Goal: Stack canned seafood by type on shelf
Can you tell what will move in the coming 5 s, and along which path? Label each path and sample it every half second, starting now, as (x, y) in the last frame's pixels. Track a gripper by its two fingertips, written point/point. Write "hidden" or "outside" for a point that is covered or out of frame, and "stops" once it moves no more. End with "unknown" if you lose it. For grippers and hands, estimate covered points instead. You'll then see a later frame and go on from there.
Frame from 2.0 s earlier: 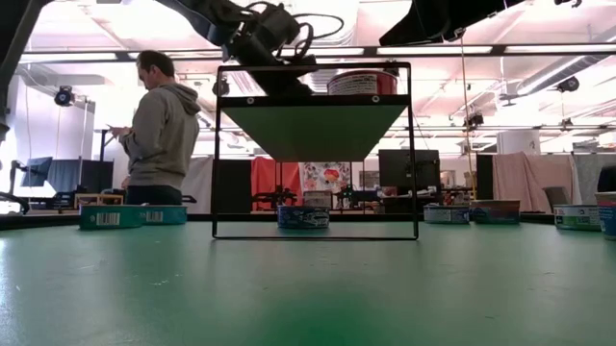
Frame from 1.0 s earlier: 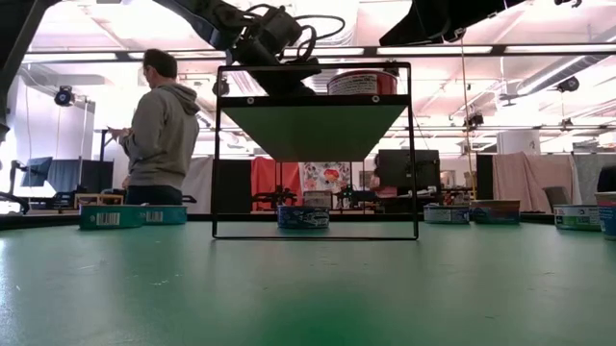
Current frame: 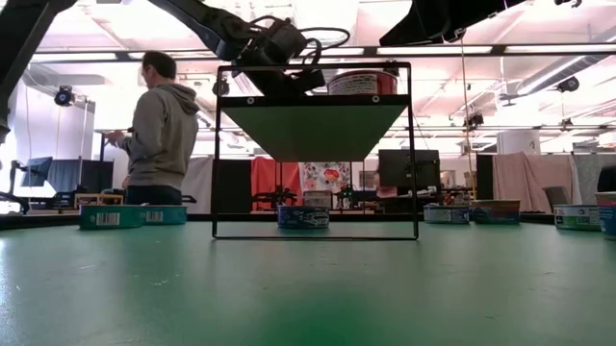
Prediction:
robot's left gripper: (319, 137)/(319, 137) (321, 136)/(321, 136) (302, 128)/(302, 128) (287, 100)/(287, 100) (258, 57)/(258, 57) (237, 51)/(237, 51) (215, 53)/(215, 53) (211, 58)/(211, 58) stops
robot's right gripper: (381, 45)/(390, 46) (381, 45)/(390, 46) (381, 47)/(391, 49) (381, 24)/(381, 36) outside (430, 43)/(429, 44) (419, 111)/(419, 111) (409, 120)/(409, 121) (411, 125)/(411, 126) stops

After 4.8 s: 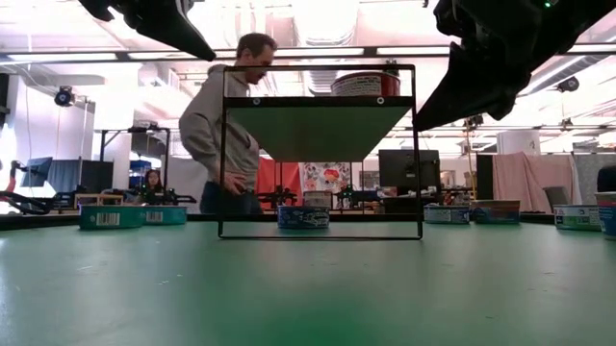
robot's left gripper: (213, 58)/(213, 58) (213, 58)/(213, 58) (211, 59)/(211, 59) (188, 64)/(188, 64) (135, 38)/(135, 38) (52, 2)/(52, 2) (74, 12)/(74, 12) (127, 40)/(127, 40) (153, 66)/(153, 66) (152, 71)/(152, 71) (154, 72)/(154, 72)
robot's right gripper: (414, 129)/(414, 129) (415, 129)/(415, 130) (428, 115)/(428, 115) (441, 70)/(441, 71) (431, 34)/(430, 35) (434, 26)/(433, 27) (456, 5)/(456, 6) (472, 79)/(472, 79) (466, 109)/(466, 109) (452, 158)/(452, 158) (447, 191)/(448, 191)

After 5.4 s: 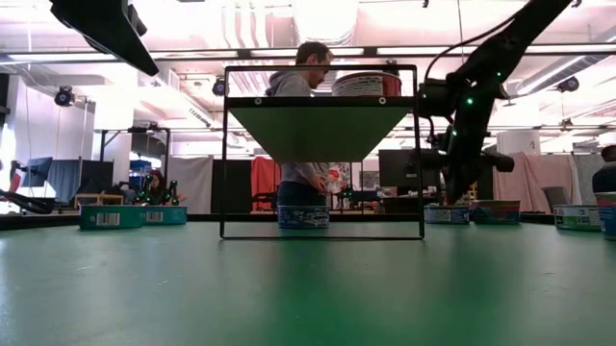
blue tuna can: (447, 214) (447, 214) (445, 215) (445, 215) (453, 216) (466, 216) stops
robot's left gripper: (154, 73)/(154, 73) (154, 73)/(154, 73) (157, 72)/(157, 72) (158, 71)/(158, 71) (158, 71)/(158, 71) (158, 71)/(158, 71) (158, 71)/(158, 71) (161, 70)/(161, 70) (166, 68)/(166, 68) stops
robot's right gripper: (454, 202)/(454, 202) (456, 208)/(456, 208) (451, 194)/(451, 194) (454, 208)/(454, 208) (461, 211)/(462, 211) (469, 203)/(470, 203) (462, 192)/(463, 192) (472, 204)/(472, 204) (468, 199)/(468, 199) (467, 200)/(467, 200) (475, 206)/(475, 206)

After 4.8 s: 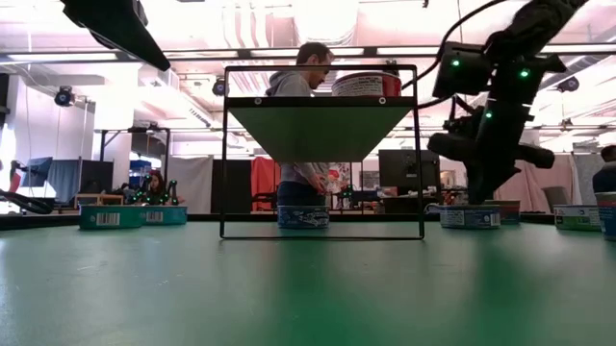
blue tuna can: (471, 217) (470, 217) (486, 219) (506, 222) (511, 226) (494, 231) (478, 235) (478, 235) (472, 235) (469, 235) (460, 235)
robot's left gripper: (167, 68)/(167, 68) (168, 66)/(168, 66) (171, 63)/(171, 63) (172, 61)/(172, 61) (186, 42)/(186, 42) (187, 30)/(187, 30) outside outside outside (260, 12)/(260, 12) (285, 20)/(285, 20)
robot's right gripper: (477, 204)/(478, 204) (482, 218)/(482, 218) (491, 218)/(492, 218) (507, 219)/(508, 219) (534, 231)/(534, 231) (490, 210)/(490, 211) (490, 115)/(490, 115) (558, 206)/(558, 206) (535, 208)/(535, 208) (534, 202)/(534, 203) (524, 205)/(523, 205)

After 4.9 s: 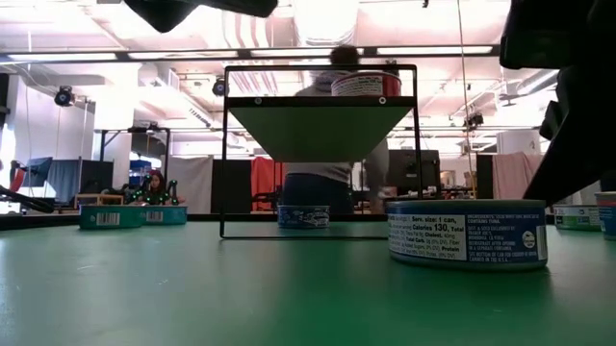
blue tuna can: (468, 235) (426, 235) (423, 236) (423, 236) (423, 236) (412, 230) (400, 221) (387, 212) (370, 202) (352, 192) (370, 159)
robot's left gripper: (273, 6)/(273, 6) (327, 70)/(327, 70) (325, 72)/(325, 72) (316, 111)/(316, 111) (369, 165)/(369, 165) (357, 199)/(357, 199) (352, 206)/(352, 206) (346, 214)/(346, 214) (341, 223)/(341, 223) (342, 232)/(342, 232) (342, 207)/(342, 207)
robot's right gripper: (527, 201)/(527, 201) (501, 211)/(501, 211) (552, 176)/(552, 176) (533, 203)/(533, 204) (510, 200)/(510, 201) (505, 192)/(505, 207) (484, 177)/(487, 231) (460, 169)/(464, 237) (415, 121)/(402, 187) (385, 135)/(367, 176) (354, 203)/(351, 209)

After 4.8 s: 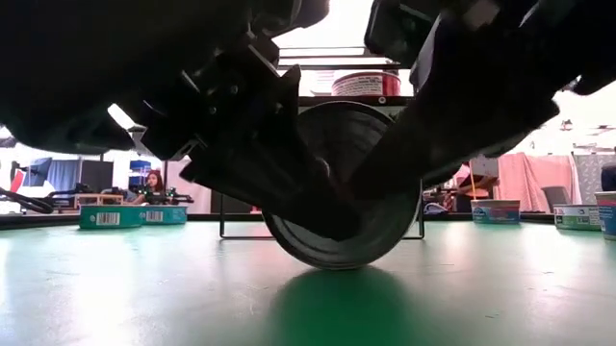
blue tuna can: (342, 185) (413, 120) (484, 54) (502, 22) (495, 11) (485, 2) (458, 2) (430, 2) (413, 2) (394, 1) hidden
robot's left gripper: (346, 228)/(346, 228) (337, 131)/(337, 131) outside outside outside outside outside outside outside outside outside
robot's right gripper: (358, 186)/(348, 205) (382, 177)/(375, 186) (477, 62)/(458, 76) (493, 33)/(468, 49) (490, 11)/(464, 30) (475, 4)/(452, 21) (440, 9)/(424, 24) outside outside outside outside

